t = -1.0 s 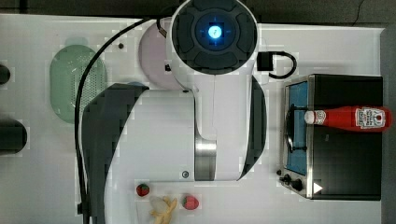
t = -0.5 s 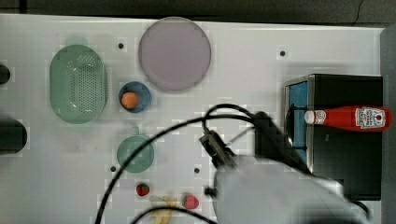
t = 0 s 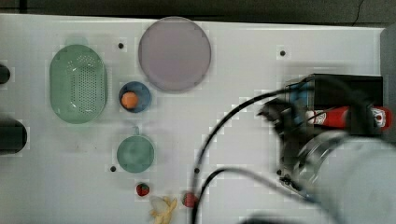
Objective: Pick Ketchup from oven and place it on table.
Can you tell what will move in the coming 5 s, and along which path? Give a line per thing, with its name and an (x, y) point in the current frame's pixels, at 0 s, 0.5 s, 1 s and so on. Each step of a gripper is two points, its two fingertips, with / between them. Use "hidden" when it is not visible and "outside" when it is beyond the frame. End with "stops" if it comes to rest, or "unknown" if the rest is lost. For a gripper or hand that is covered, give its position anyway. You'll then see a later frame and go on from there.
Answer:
red ketchup bottle: (350, 118) (350, 118) (350, 118) (351, 118) (358, 117) (364, 119) (368, 125) hidden hidden hidden hidden
gripper: (289, 164)/(269, 119) (340, 162)/(335, 123) (375, 150)/(374, 114) (354, 138)/(355, 107) (361, 138)/(365, 108) (364, 134)/(367, 111) (371, 138)/(371, 113) (355, 116)/(349, 84) (237, 105)/(220, 79) (205, 127)/(190, 107) (210, 131)/(198, 114)

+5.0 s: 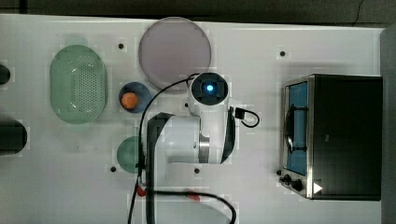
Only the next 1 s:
gripper: (211, 132)/(200, 115) (213, 135)/(200, 114) (217, 130)/(201, 106)

